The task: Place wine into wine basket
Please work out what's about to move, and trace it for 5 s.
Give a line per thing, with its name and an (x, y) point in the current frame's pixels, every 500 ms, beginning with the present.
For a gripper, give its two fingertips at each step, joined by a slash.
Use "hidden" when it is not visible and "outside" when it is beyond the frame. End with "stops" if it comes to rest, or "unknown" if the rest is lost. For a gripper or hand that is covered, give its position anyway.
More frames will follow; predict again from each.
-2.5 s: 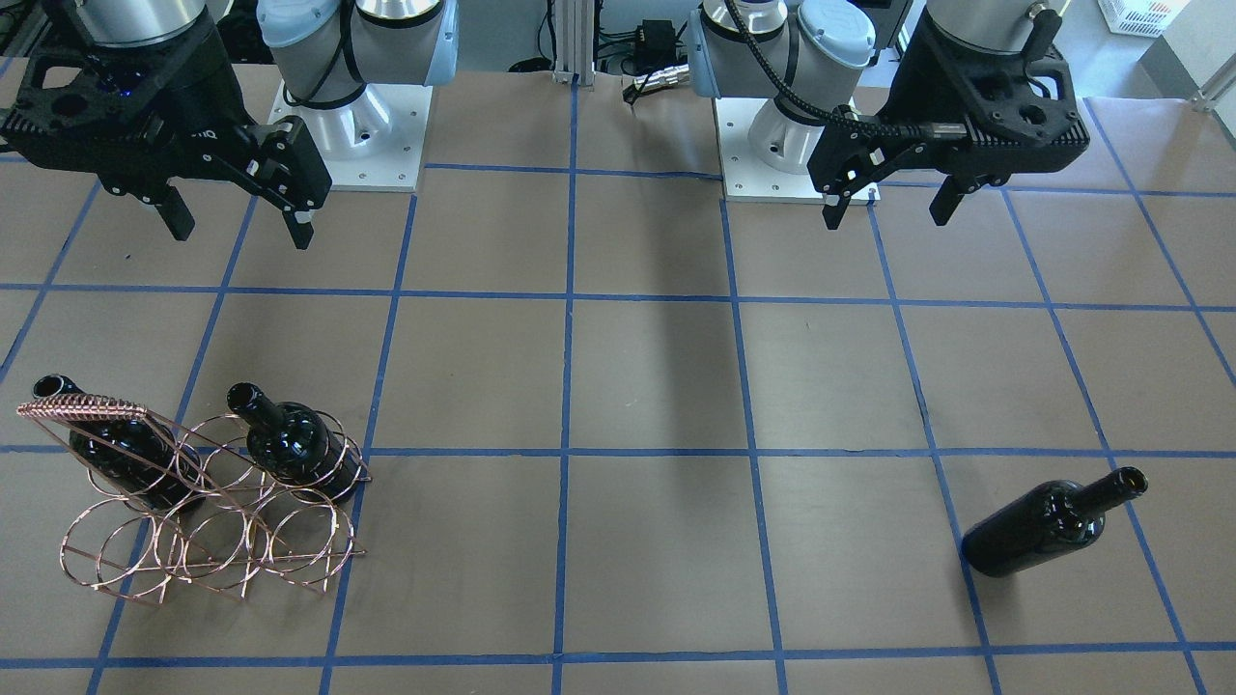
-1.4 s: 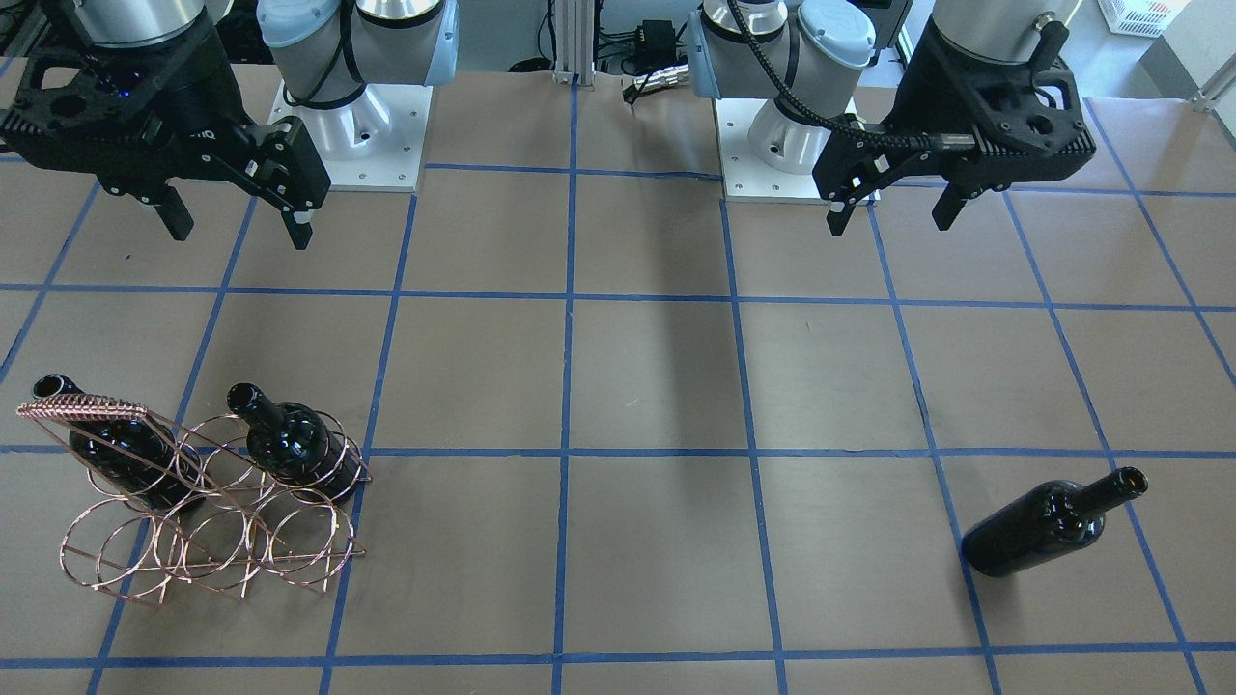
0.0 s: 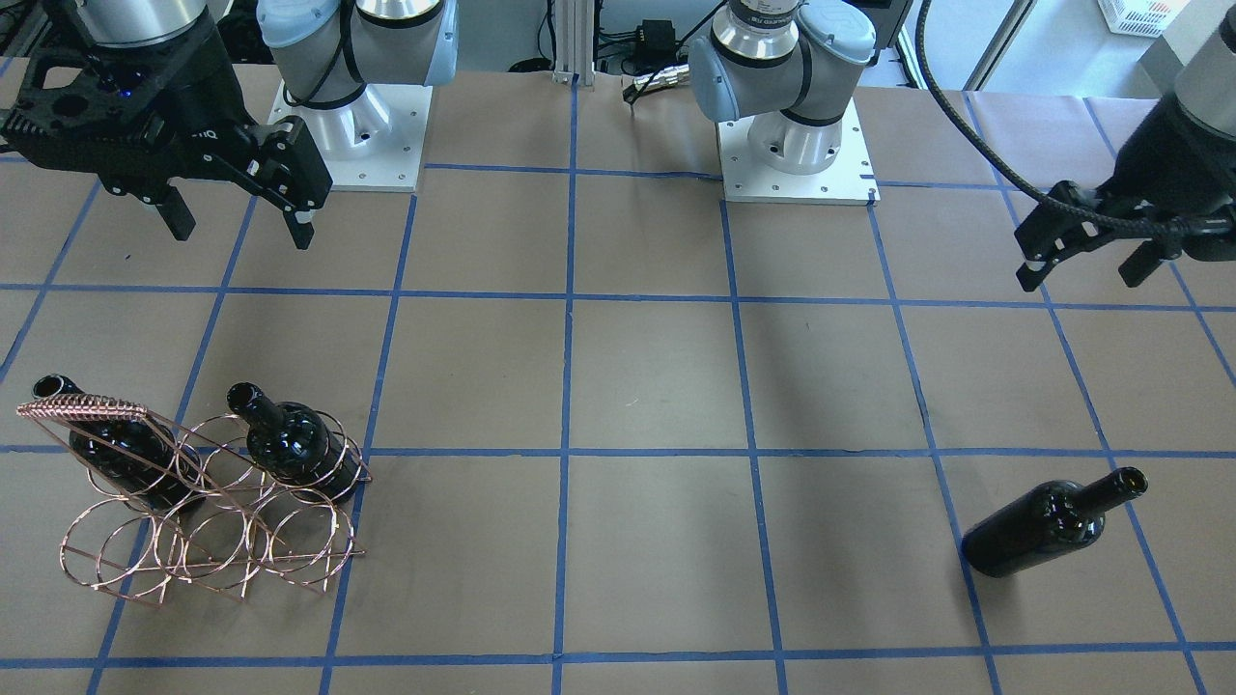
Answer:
dark wine bottle: (1045, 525) (1045, 525) (1045, 525) (1045, 525) (1045, 525) (1045, 525) (1045, 525) (1033, 518) (1013, 505) (959, 481) (840, 439)
robot's left gripper: (1118, 280)/(1023, 284) (1187, 378)/(1088, 380) (1196, 463)/(1106, 468) (1157, 499)/(1074, 504) (1141, 492)/(1060, 498) (1137, 496)/(1065, 502) (1132, 500)/(1068, 506) (1111, 504)/(1074, 507) (1105, 492)/(1076, 495) (1027, 458)/(996, 462) (885, 409)/(853, 411)

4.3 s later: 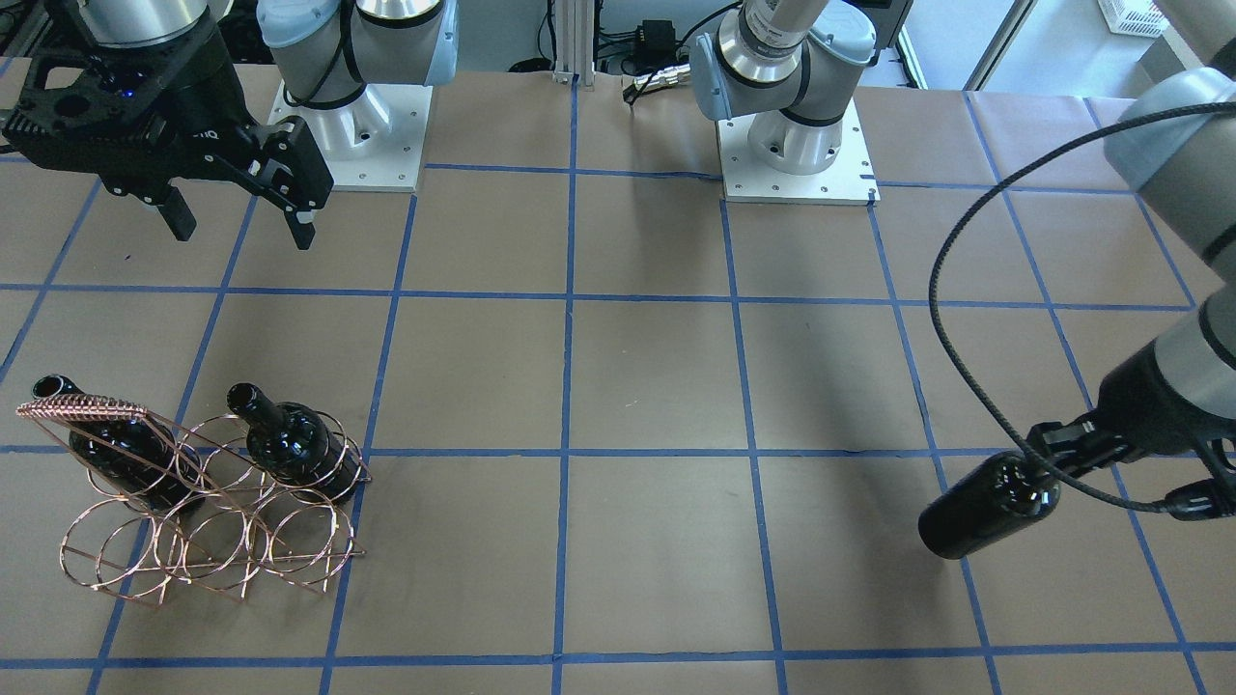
dark wine bottle: (1000, 496) (882, 453) (778, 413) (704, 378) (643, 347) (612, 332) (610, 333) stops
robot's left gripper: (1067, 474)/(1037, 478) (932, 424)/(901, 428) (797, 382)/(765, 382) (689, 331)/(659, 329) (647, 309)/(618, 306) (632, 306)/(603, 301) (622, 305)/(594, 300) (628, 307)/(600, 303) (623, 307)/(595, 302) (622, 307)/(594, 303) (642, 305)/(576, 294)

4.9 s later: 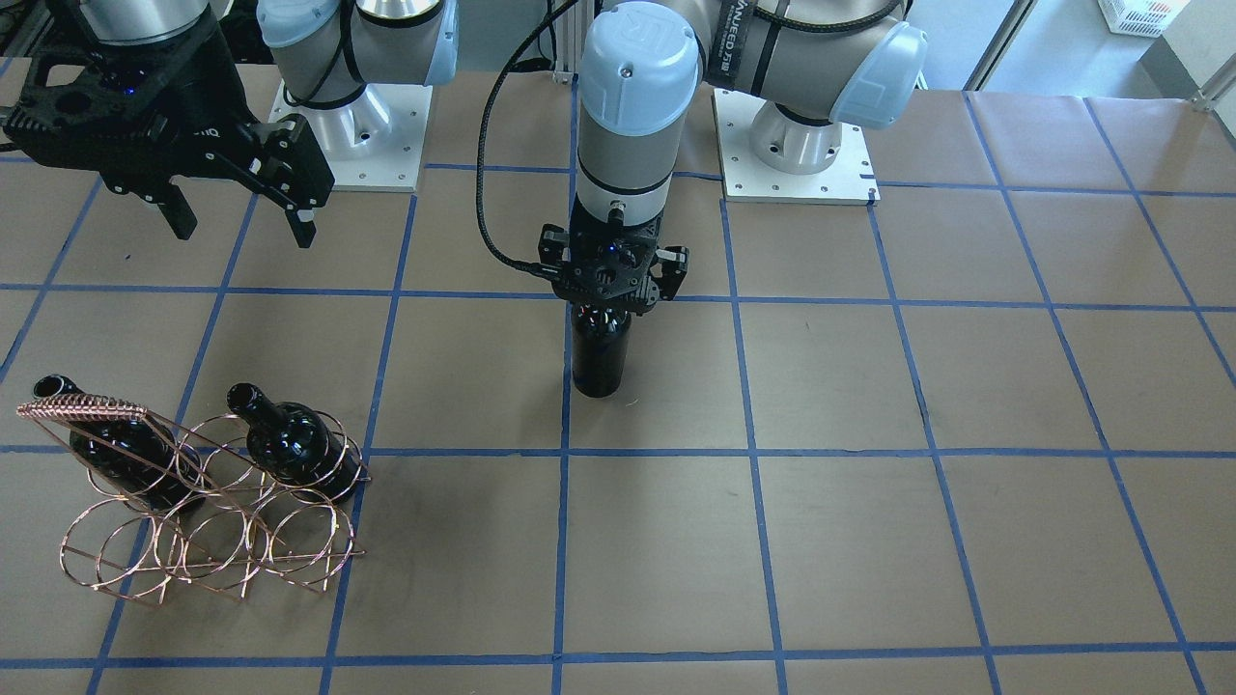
dark wine bottle: (601, 332) (601, 332) (601, 332) (601, 332) (601, 332) (601, 332) (601, 332) (599, 332) (511, 317) (394, 297) (276, 277)
robot's left gripper: (634, 307)/(582, 298) (657, 291)/(575, 277) (743, 269)/(649, 261) (927, 266)/(828, 266) (997, 238)/(899, 250) (970, 234)/(875, 241) (959, 227)/(865, 234) (960, 225)/(867, 232) (959, 223)/(866, 231) (925, 229)/(830, 233) (905, 231)/(811, 232)
robot's right gripper: (303, 242)/(192, 232) (304, 241)/(193, 231) (345, 249)/(234, 245) (490, 269)/(387, 260) (627, 304)/(538, 295) (645, 295)/(565, 288) (627, 284)/(570, 279) (612, 282)/(583, 279) (593, 277)/(563, 274) (462, 223)/(429, 220) (266, 194)/(228, 192)

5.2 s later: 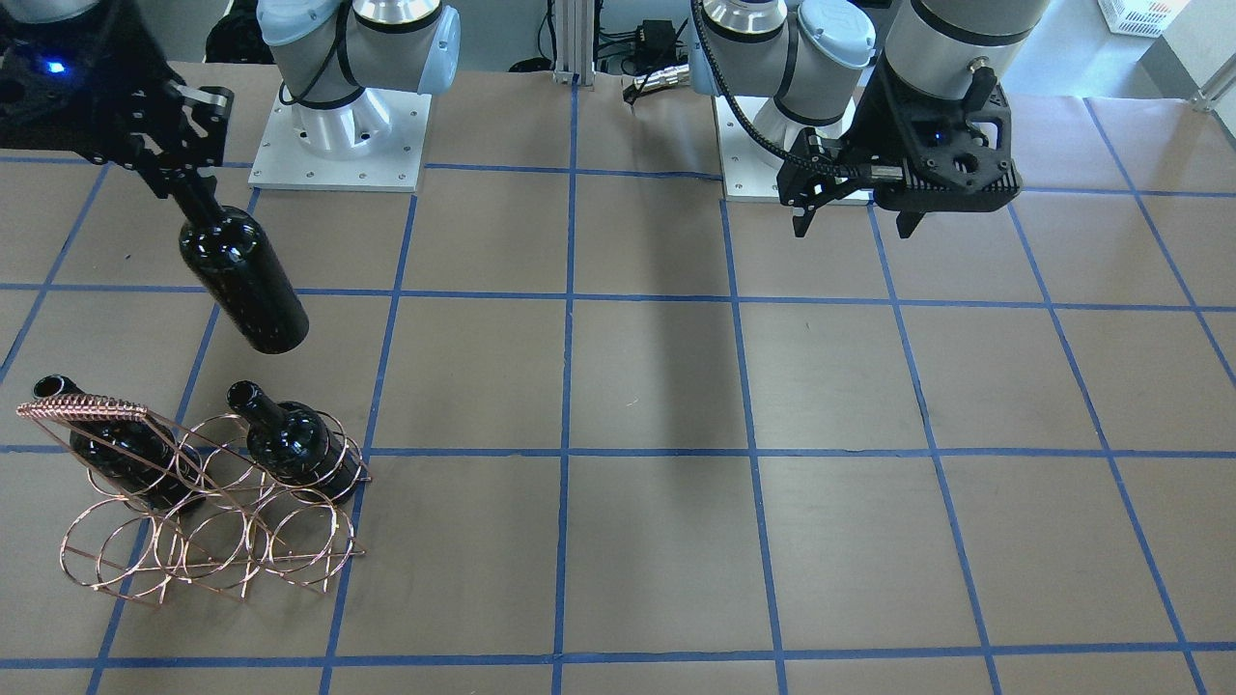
dark wine bottle: (238, 270) (163, 322) (140, 368) (150, 410) (165, 416) (180, 424) (193, 435) (201, 442) stops
robot's right gripper: (210, 190)/(170, 189) (103, 218)/(59, 216) (63, 316)/(17, 314) (80, 354)/(37, 353) (101, 359)/(58, 359) (116, 370)/(76, 370) (146, 393)/(108, 393) (161, 399)/(121, 398) (166, 382)/(93, 378) (162, 264)/(80, 259) (196, 205)/(80, 198)

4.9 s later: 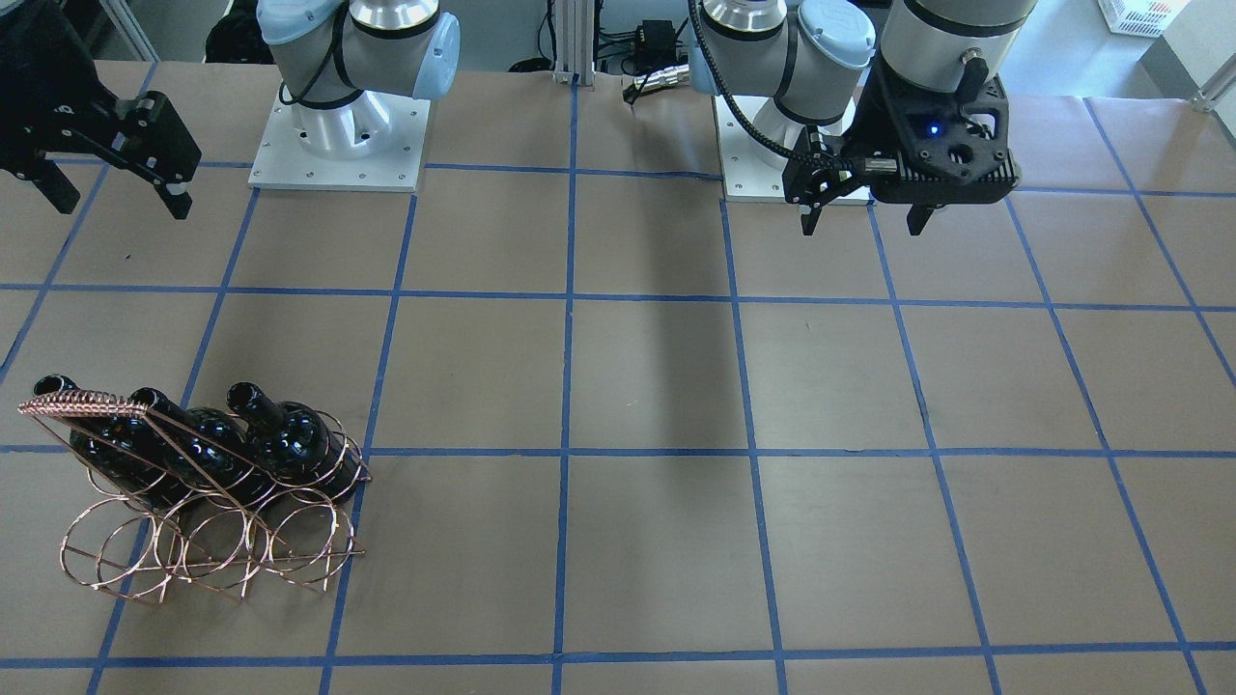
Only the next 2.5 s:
robot's left gripper: (907, 228)/(810, 228) (908, 229)/(812, 229) (912, 228)/(815, 229) (914, 225)/(817, 226) (899, 213)/(802, 209) (883, 207)/(787, 201)
robot's right gripper: (181, 210)/(76, 203) (283, 199)/(169, 195) (340, 202)/(228, 197) (342, 219)/(229, 215) (357, 220)/(248, 219) (358, 209)/(250, 208)

